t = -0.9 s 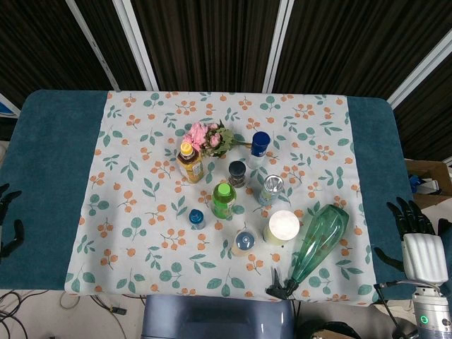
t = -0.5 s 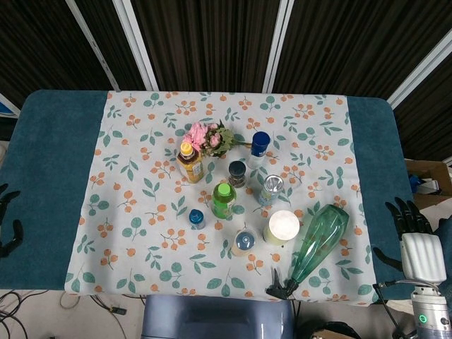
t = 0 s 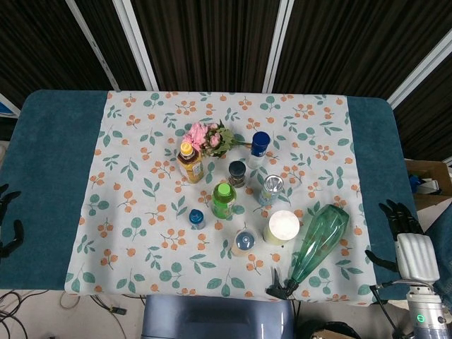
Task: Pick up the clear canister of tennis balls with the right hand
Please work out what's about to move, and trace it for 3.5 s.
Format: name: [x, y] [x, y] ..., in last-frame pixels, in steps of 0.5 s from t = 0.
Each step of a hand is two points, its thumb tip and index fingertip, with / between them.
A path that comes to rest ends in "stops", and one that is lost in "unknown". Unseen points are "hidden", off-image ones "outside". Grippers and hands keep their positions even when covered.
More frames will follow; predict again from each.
clear tennis ball canister with white lid: [281, 228] [281, 228] [281, 228] [281, 228] [281, 228] [283, 229] [289, 224] [295, 214]
right robot hand: [367, 251]/[380, 205] [345, 249]/[359, 198] [314, 246]/[321, 196] [291, 248]/[293, 198] [281, 250]/[281, 204] [278, 249]/[276, 211] [284, 240]/[282, 209] [290, 230]/[289, 198]

